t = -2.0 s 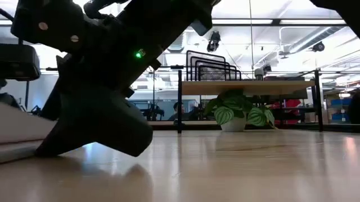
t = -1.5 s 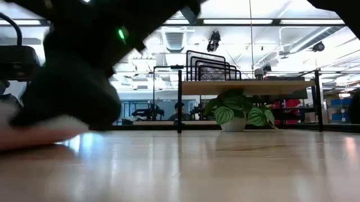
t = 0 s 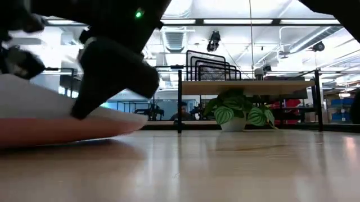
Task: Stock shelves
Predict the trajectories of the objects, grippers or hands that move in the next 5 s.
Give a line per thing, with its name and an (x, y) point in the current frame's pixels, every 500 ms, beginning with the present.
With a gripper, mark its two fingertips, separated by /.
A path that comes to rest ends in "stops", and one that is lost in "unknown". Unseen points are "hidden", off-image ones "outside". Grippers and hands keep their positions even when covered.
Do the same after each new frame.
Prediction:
pink notebook: (53, 115) (103, 108) (118, 104) (125, 100) (125, 98) (128, 95) (119, 79) (125, 60) (134, 39) (166, 23) (195, 22)
left gripper: (1, 111)/(17, 108) (17, 103)/(42, 102) (43, 105)/(57, 99) (72, 111)/(70, 98) (88, 105)/(87, 100) (95, 95)/(94, 93) (94, 73)/(93, 70) (102, 50)/(101, 49) (112, 27)/(111, 27) (147, 12)/(146, 14) (180, 10)/(179, 12)
right gripper: (76, 117)/(78, 113) (114, 103)/(115, 99) (125, 93)/(126, 90) (128, 85)/(129, 82) (125, 84)/(127, 81) (132, 79)/(133, 76) (162, 62)/(160, 58) (200, 54)/(197, 51) (240, 49)/(237, 46) (269, 96)/(266, 92) (250, 119)/(246, 116)

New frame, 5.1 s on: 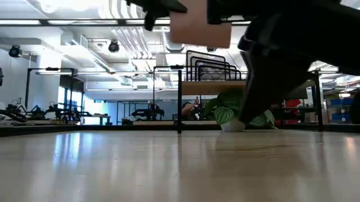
pink notebook: (201, 22) (214, 43) (215, 45) (215, 46) (216, 47) (216, 47) (213, 54) (212, 56) (211, 57) (213, 57) (215, 59)
left gripper: (186, 10)/(185, 12) (204, 34)/(203, 35) (205, 35)/(204, 36) (206, 37)/(205, 38) (206, 39)/(205, 40) (206, 39)/(205, 40) (206, 41)/(205, 42) (206, 40)/(205, 41) (207, 38)/(205, 39) (208, 39)/(205, 40) (210, 41)/(206, 42)
right gripper: (244, 122)/(240, 118) (250, 136)/(246, 132) (253, 139)/(249, 135) (256, 142)/(251, 137) (258, 145)/(254, 140) stops

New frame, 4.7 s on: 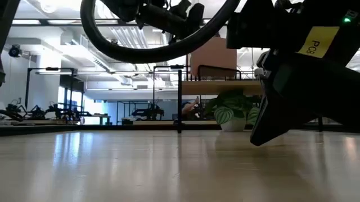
pink notebook: (214, 57) (217, 59) (217, 61) stops
left gripper: (208, 40)/(205, 41) (211, 41)/(206, 43) (212, 43)/(208, 45) (213, 44)/(209, 47) (215, 44)/(211, 48) (216, 45)/(212, 48) (213, 39)/(209, 42) (208, 27)/(203, 31) (186, 17)/(183, 14) (168, 13)/(166, 4) outside
right gripper: (256, 145)/(251, 141) (255, 145)/(251, 141) (255, 145)/(250, 141) (254, 145)/(250, 141) (254, 145)/(250, 141) (254, 145)/(250, 141) (255, 144)/(250, 140) (255, 143)/(250, 138) (253, 142)/(248, 137) (240, 139)/(236, 135) (213, 133)/(209, 128)

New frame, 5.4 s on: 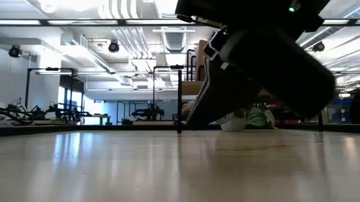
white paperback book: hidden hidden hidden (21, 136) (42, 140) (42, 139) (42, 137) (54, 134) (70, 138) (75, 144) (73, 139)
left gripper: outside outside outside outside (69, 121)/(74, 120) outside outside outside (45, 130)/(57, 128) (48, 137)/(58, 135) (48, 136)/(59, 134)
right gripper: (191, 127)/(187, 123) (177, 131)/(173, 126) (176, 125)/(172, 121) (180, 101)/(177, 96) (179, 91)/(174, 86) (159, 102)/(154, 96) (139, 113)/(133, 106) (131, 116)/(125, 110) (132, 124)/(131, 106) (127, 137)/(132, 105) (111, 144)/(116, 110)

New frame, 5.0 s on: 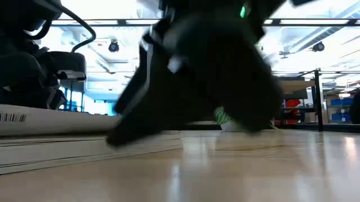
white paperback book: (73, 139) (75, 139) (76, 109) (76, 113) (77, 123) (78, 139) (78, 145) (78, 147) (77, 132) (76, 109) (76, 108)
left gripper: (48, 136)/(59, 134) (54, 136)/(65, 135) (56, 136)/(66, 135) (57, 136)/(67, 135) (58, 136)/(67, 134) stops
right gripper: (111, 144)/(116, 110) (106, 151)/(111, 124) (99, 118)/(103, 110) (93, 118)/(97, 111) (88, 116)/(89, 109) (91, 121)/(87, 115) (98, 134)/(95, 124) (103, 150)/(102, 132) (95, 137)/(98, 123) (81, 107)/(87, 106) (78, 100)/(84, 100)

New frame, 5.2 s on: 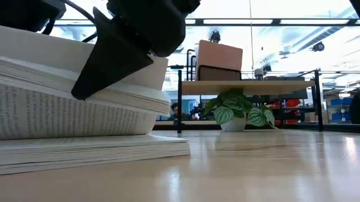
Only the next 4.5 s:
white paperback book: (76, 108) (76, 106) (76, 106) (76, 109) (76, 113) (76, 112) (76, 112) (77, 111) (79, 114) (80, 124)
right gripper: (76, 97)/(83, 97) (65, 72)/(71, 71) (66, 74)/(72, 72) (66, 91)/(71, 87) (63, 127)/(67, 120) (53, 120)/(58, 114) (46, 120)/(51, 113) (54, 118)/(58, 112) (59, 120)/(65, 115) (59, 133)/(67, 132)

